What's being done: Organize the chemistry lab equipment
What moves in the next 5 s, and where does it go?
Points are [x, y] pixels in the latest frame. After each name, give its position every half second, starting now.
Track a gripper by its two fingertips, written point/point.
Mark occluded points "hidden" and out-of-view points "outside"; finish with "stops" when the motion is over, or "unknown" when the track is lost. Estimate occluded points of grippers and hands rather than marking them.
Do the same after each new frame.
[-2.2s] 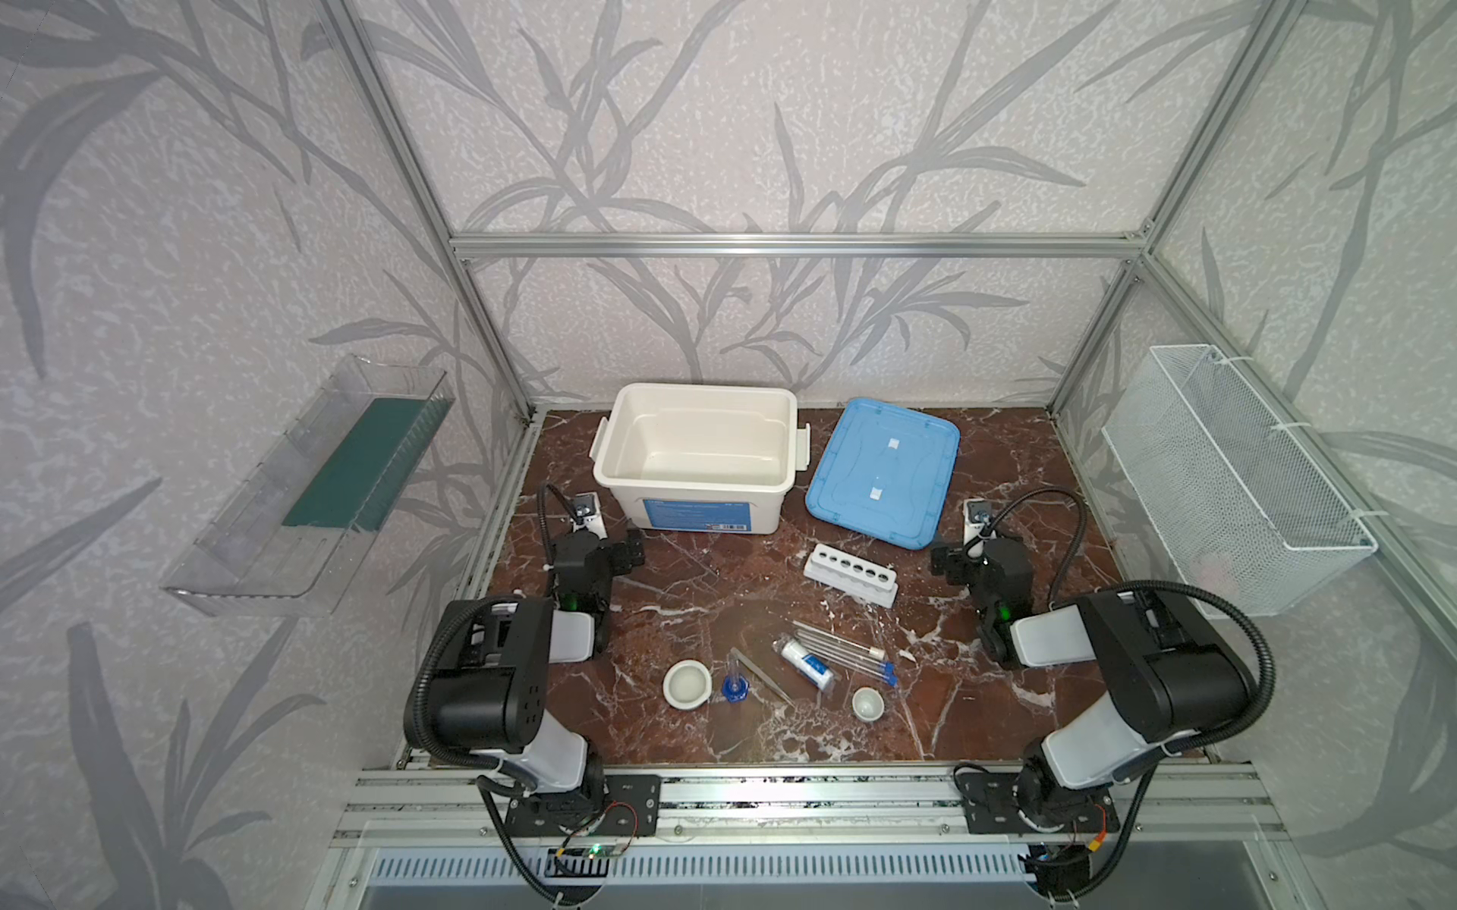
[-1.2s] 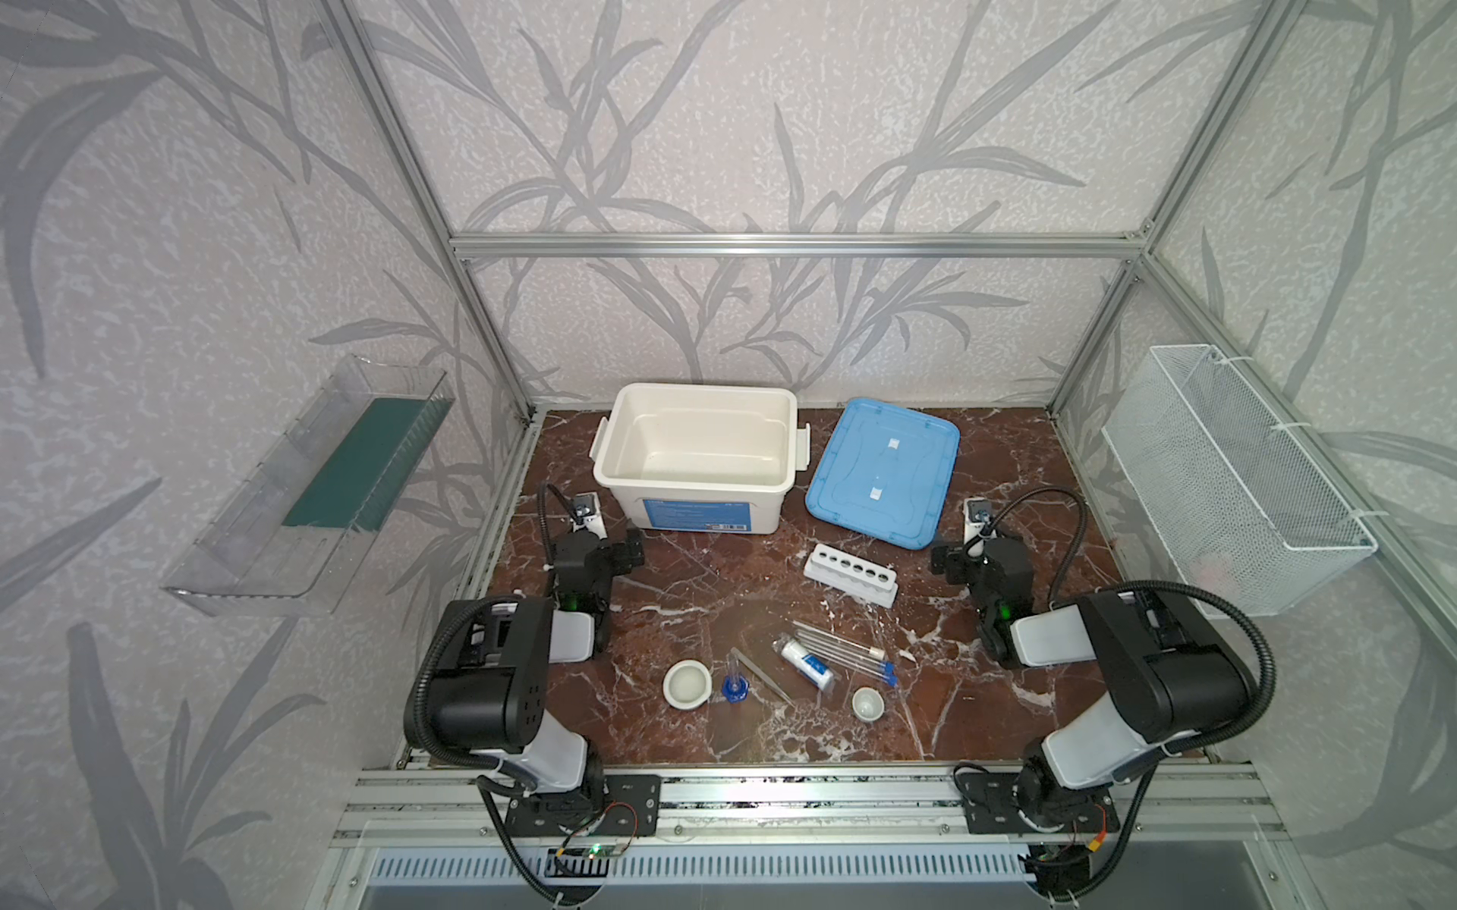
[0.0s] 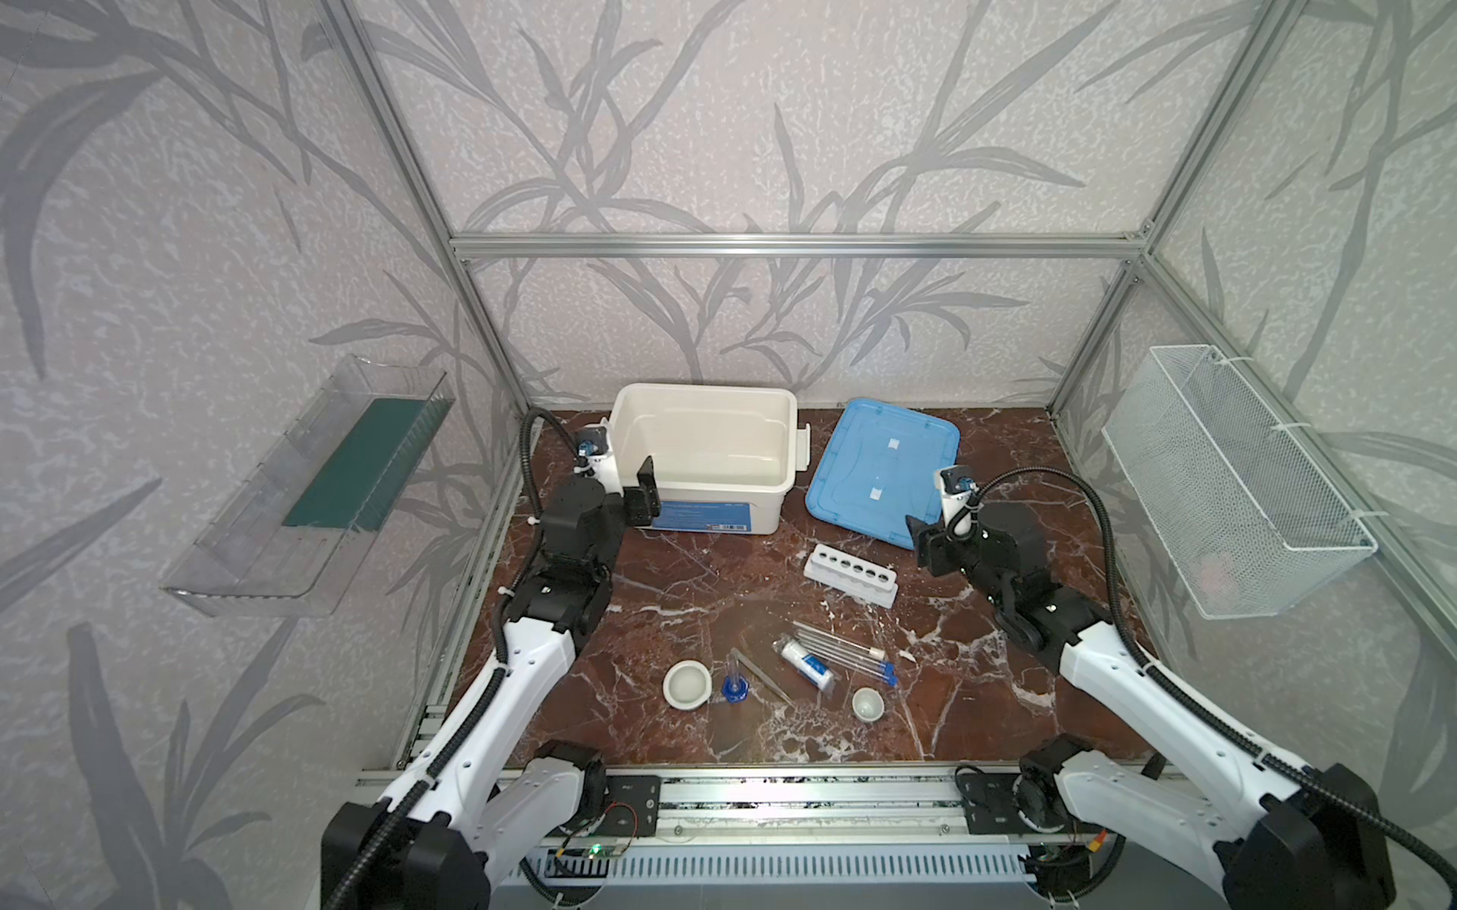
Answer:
cork-stoppered test tube: [838, 639] [838, 639] [838, 639] [838, 639] [838, 639] [838, 638] [838, 635] [842, 629] [850, 603] [852, 590] [844, 599]
robot's left gripper: [601, 461]/[647, 460] [656, 507]/[696, 518] [672, 527]/[709, 543] [675, 528]/[711, 545] [675, 532]/[711, 549] [676, 532]/[712, 550] [676, 533]/[712, 551] [676, 534]/[712, 553] [700, 541]/[736, 573] [748, 550]/[764, 604] [781, 552]/[781, 594]
robot's right gripper: [909, 517]/[949, 504] [855, 597]/[872, 579] [854, 635]/[868, 618] [847, 639]/[860, 624] [850, 645]/[863, 632] [850, 648]/[861, 638] [842, 648]/[851, 640] [845, 646]/[850, 641] [845, 607]/[850, 601] [848, 600]/[852, 594] [838, 611]/[841, 605]

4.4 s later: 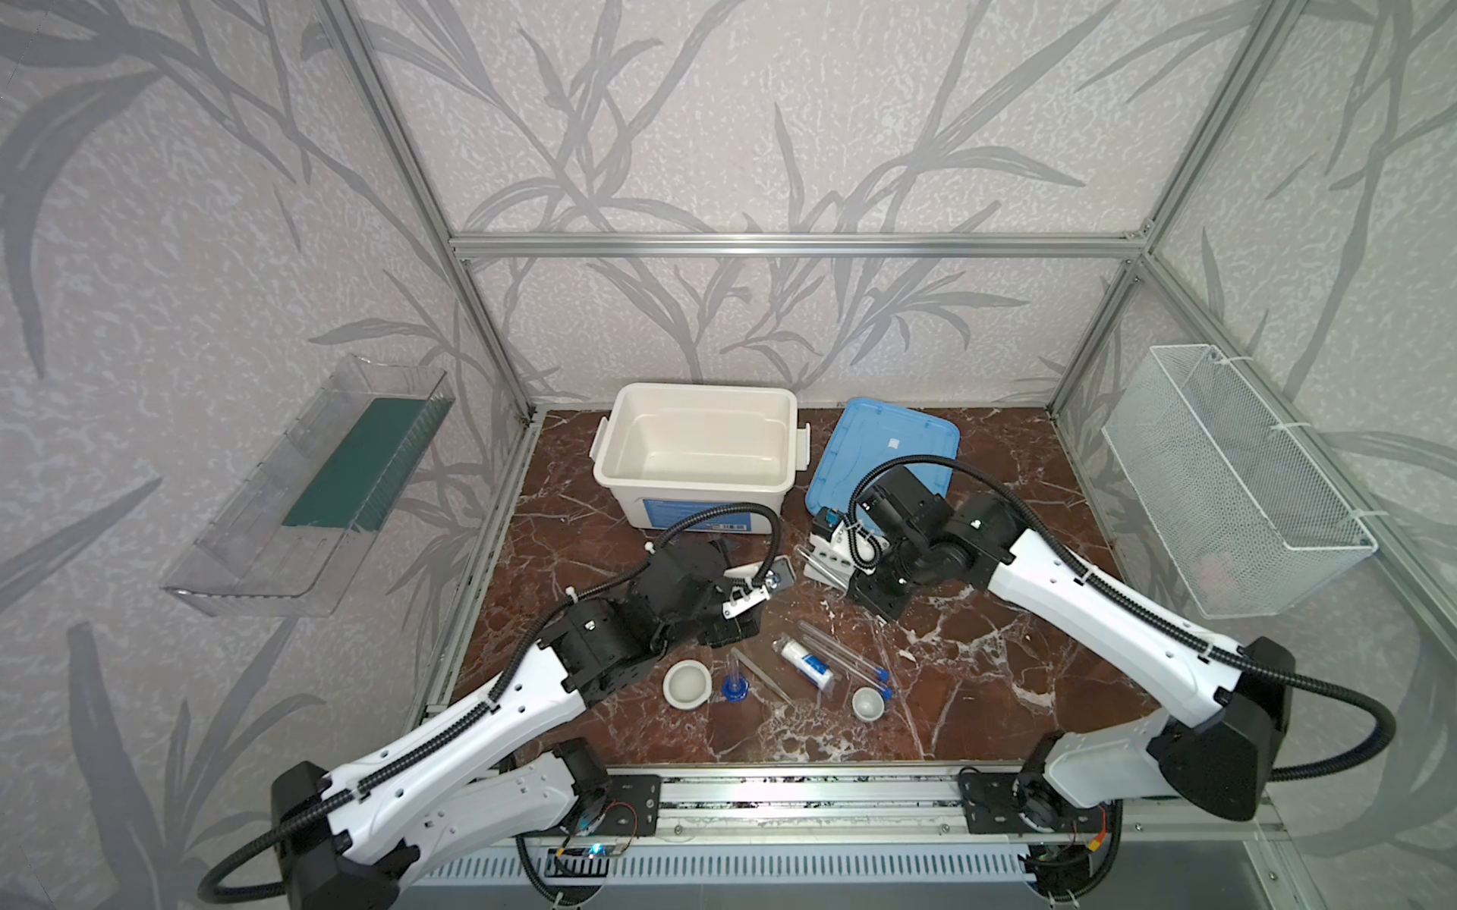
cork-stoppered test tube: [854, 589] [845, 598] [839, 605] [834, 611] [831, 614] [830, 614] [817, 598] [791, 551] stops
robot's left gripper: [741, 550]/[761, 603] [777, 550]/[778, 594] [789, 562]/[787, 591] [793, 570]/[790, 594] [794, 582]/[792, 595] [792, 594]/[790, 601] [790, 600]/[790, 607] [780, 560]/[785, 567] [798, 568]/[802, 574] stops
robot's right gripper: [850, 600]/[853, 594] [841, 610]/[844, 604] [831, 617]/[834, 610] [827, 622]/[830, 615] [824, 625]/[826, 619] [823, 624]/[826, 618] [853, 557]/[865, 542] [880, 543]/[895, 529] [827, 534]/[835, 516] [810, 517]/[814, 503] [804, 520]/[805, 514]

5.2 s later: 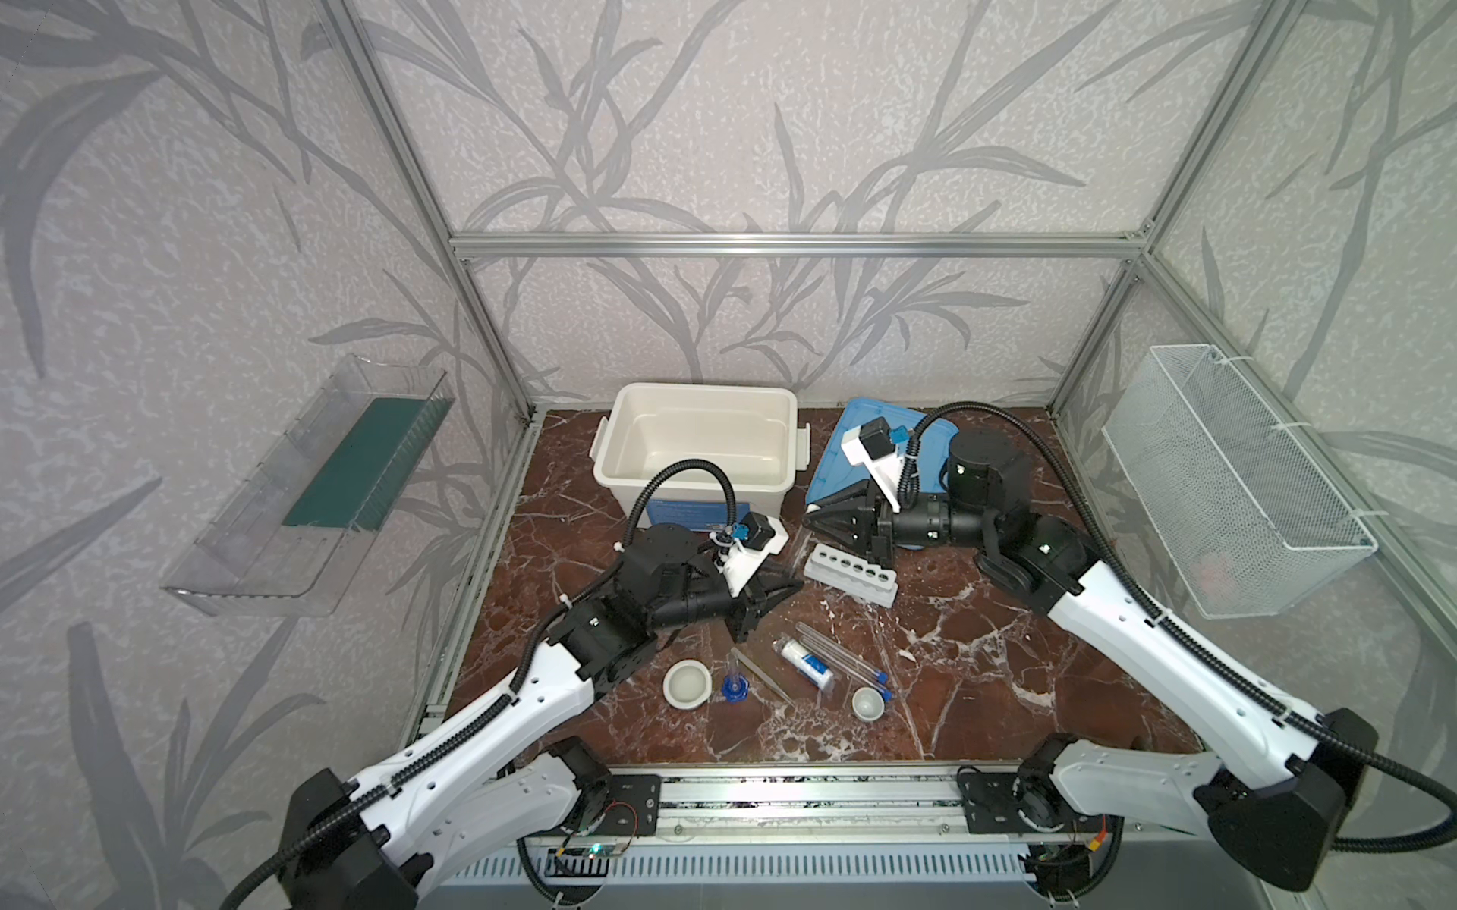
cork-stoppered test tube: [799, 544] [810, 539] [843, 539] [864, 540] [855, 543] [850, 548] stops
robot's left gripper: [799, 579]/[802, 585] [782, 556]/[804, 591] [714, 517]/[756, 544] [683, 512]/[729, 533] [690, 519]/[735, 542] [694, 521]/[738, 545] [698, 521]/[741, 544] [699, 520]/[742, 543] [699, 523]/[742, 545] [736, 538]/[770, 573] [815, 603]/[824, 649]
robot's right gripper: [803, 522]/[805, 516] [808, 509]/[812, 503] [844, 489]/[850, 485] [865, 507]/[872, 503] [851, 504]/[858, 501] [844, 506]/[851, 504] [847, 515]/[853, 513] [847, 522]/[853, 519] [844, 522]/[852, 519] [860, 512]/[882, 502] [924, 517]/[946, 510]

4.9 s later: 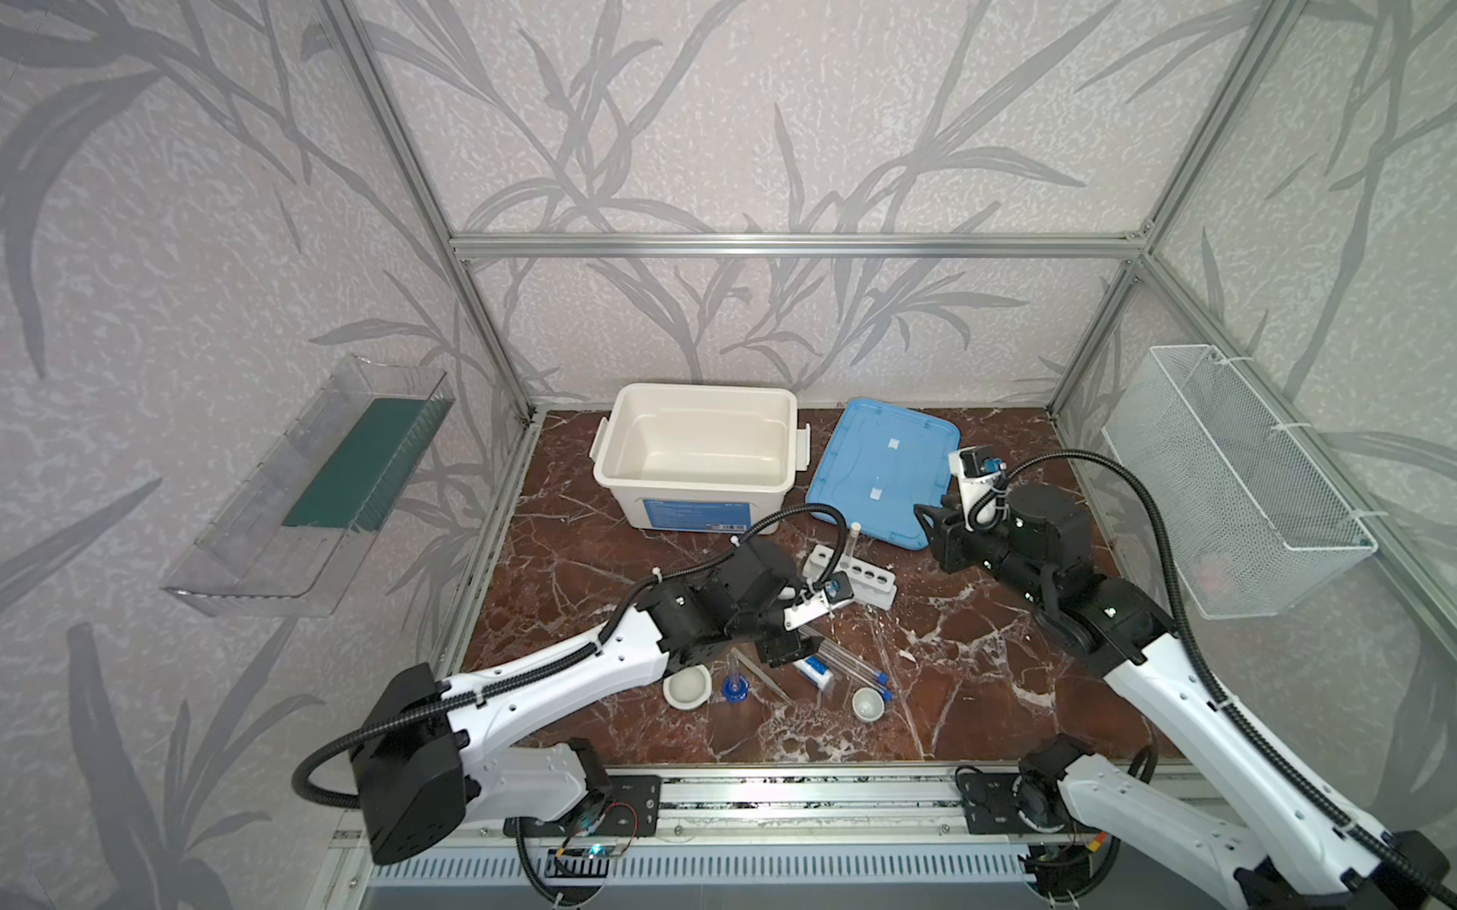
blue-capped test tube: [845, 651] [845, 651] [845, 651] [845, 651] [845, 650] [845, 649] [848, 642] [856, 628] [876, 588] [874, 573] [872, 557]
robot's left gripper: [808, 589]/[822, 637] [834, 607]/[838, 648] [846, 615]/[847, 646] [841, 626]/[840, 652] [840, 631]/[839, 655] [836, 637]/[835, 655] [839, 641]/[838, 649] [851, 632]/[851, 640] [864, 594]/[867, 602] [865, 567]/[869, 575] [860, 572]/[864, 580]
robot's right gripper: [913, 508]/[936, 499] [929, 542]/[948, 536] [936, 542]/[950, 538] [943, 541]/[954, 538] [945, 541]/[955, 540] [947, 542]/[956, 540] [949, 540]/[958, 539] [964, 544]/[972, 544] [953, 533]/[972, 532] [907, 559]/[926, 552] [893, 538]/[910, 532]

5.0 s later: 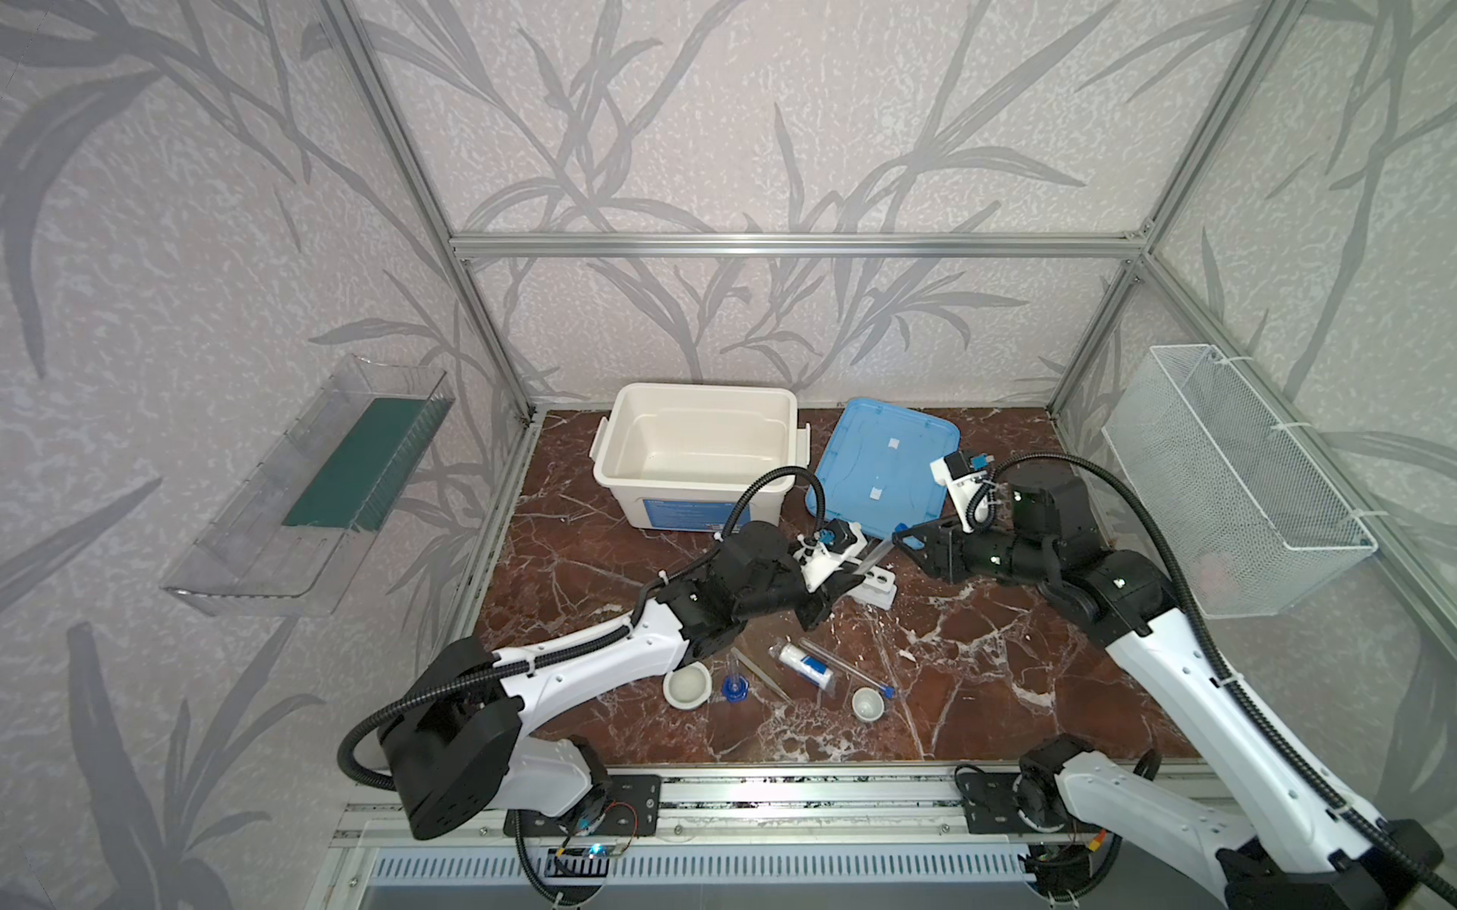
robot's left gripper: [860, 572]/[864, 580] [861, 574]/[865, 582] [857, 565]/[868, 588] [807, 523]/[847, 569] [733, 516]/[784, 554] [704, 528]/[758, 564] stops
robot's right gripper: [894, 538]/[910, 532] [886, 536]/[894, 533] [886, 536]/[891, 533] [893, 521]/[900, 518] [880, 507]/[887, 504] [870, 509]/[877, 506] [867, 518]/[874, 515] [864, 518]/[871, 515] [863, 525]/[870, 522] stops

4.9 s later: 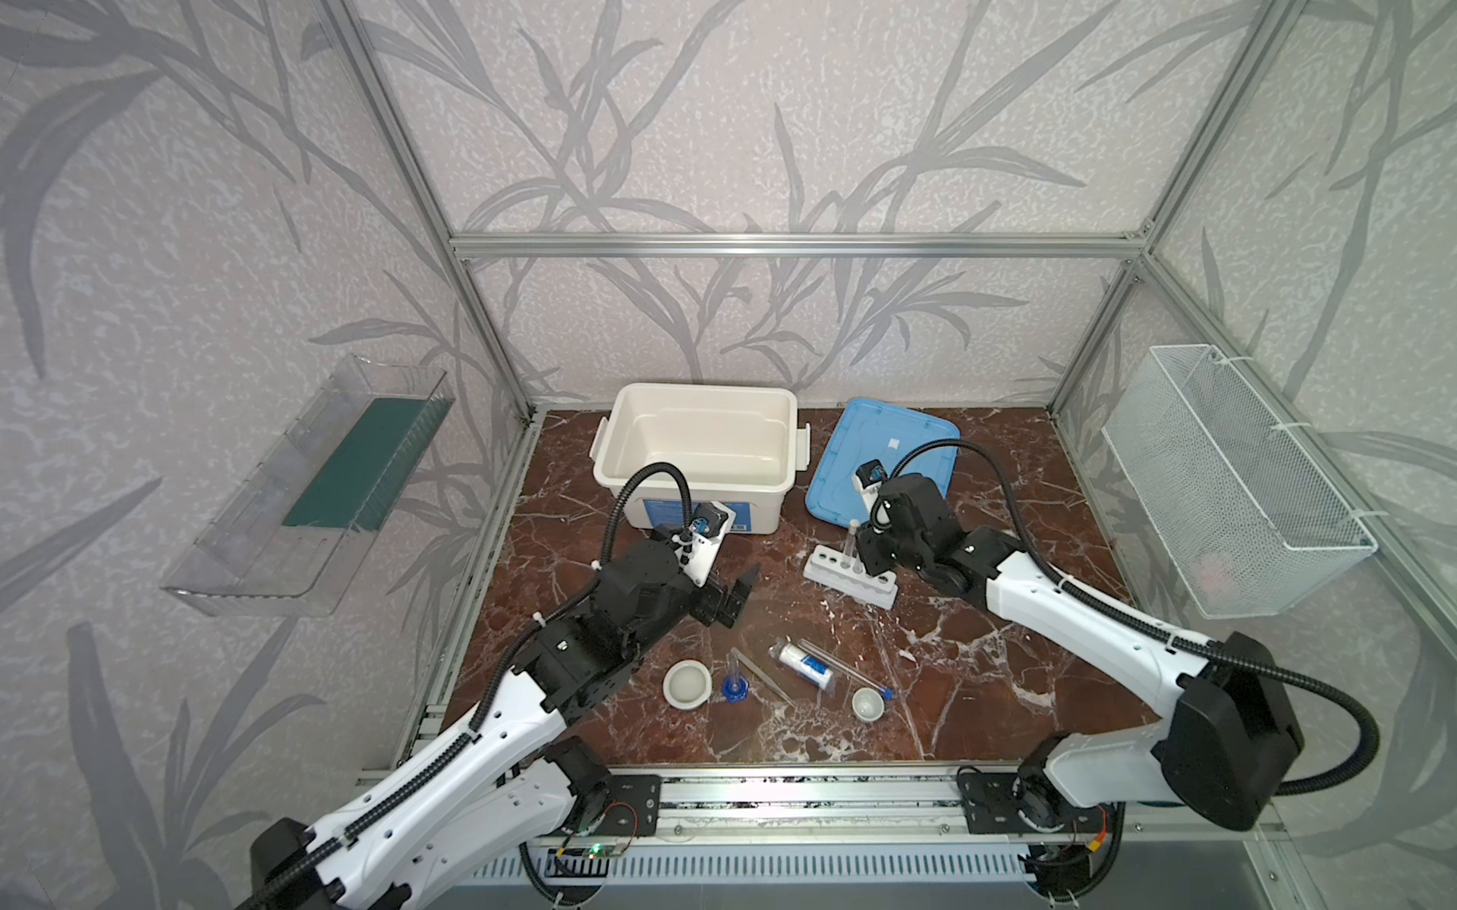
robot's left gripper: [704, 528]/[757, 565] [704, 528]/[757, 565] [708, 529]/[759, 568] [738, 550]/[779, 597] [791, 600]/[811, 660] [829, 608]/[842, 664] [846, 617]/[856, 669] [844, 626]/[851, 677] [841, 634]/[847, 682] [844, 641]/[849, 680] [845, 652]/[847, 671]
robot's right gripper: [860, 532]/[866, 529] [859, 534]/[866, 531] [854, 538]/[870, 530] [870, 518]/[893, 508] [917, 538]/[941, 530] [934, 542]/[957, 537] [938, 548]/[961, 542] stops

